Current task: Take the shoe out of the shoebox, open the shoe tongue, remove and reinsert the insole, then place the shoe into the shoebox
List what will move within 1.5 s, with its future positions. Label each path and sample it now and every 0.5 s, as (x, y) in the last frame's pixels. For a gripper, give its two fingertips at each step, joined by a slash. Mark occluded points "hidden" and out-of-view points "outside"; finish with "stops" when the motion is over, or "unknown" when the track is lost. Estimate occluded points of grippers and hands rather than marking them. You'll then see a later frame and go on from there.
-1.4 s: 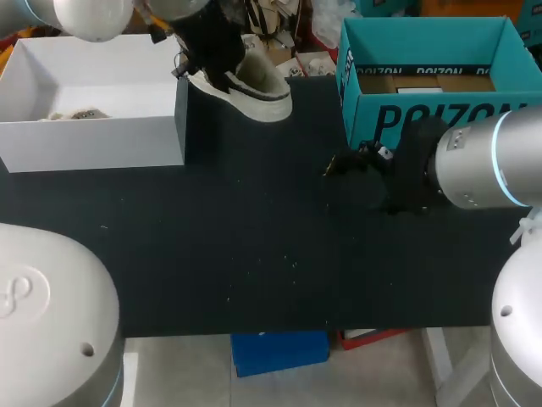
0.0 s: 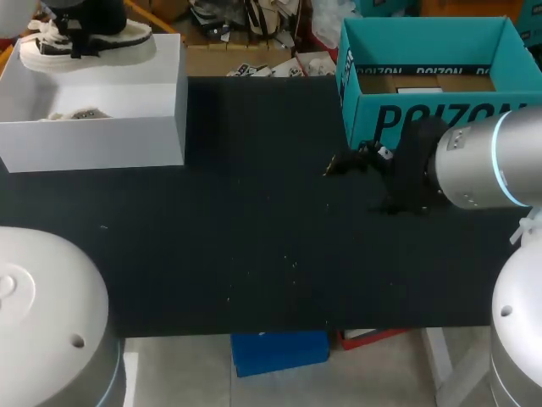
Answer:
black and white sneaker: (88, 46) (80, 58) (86, 71) (96, 84)
robot's left gripper: (96, 53)/(96, 54) (85, 65)/(85, 66) (92, 80)/(92, 81) (102, 89)/(102, 90)

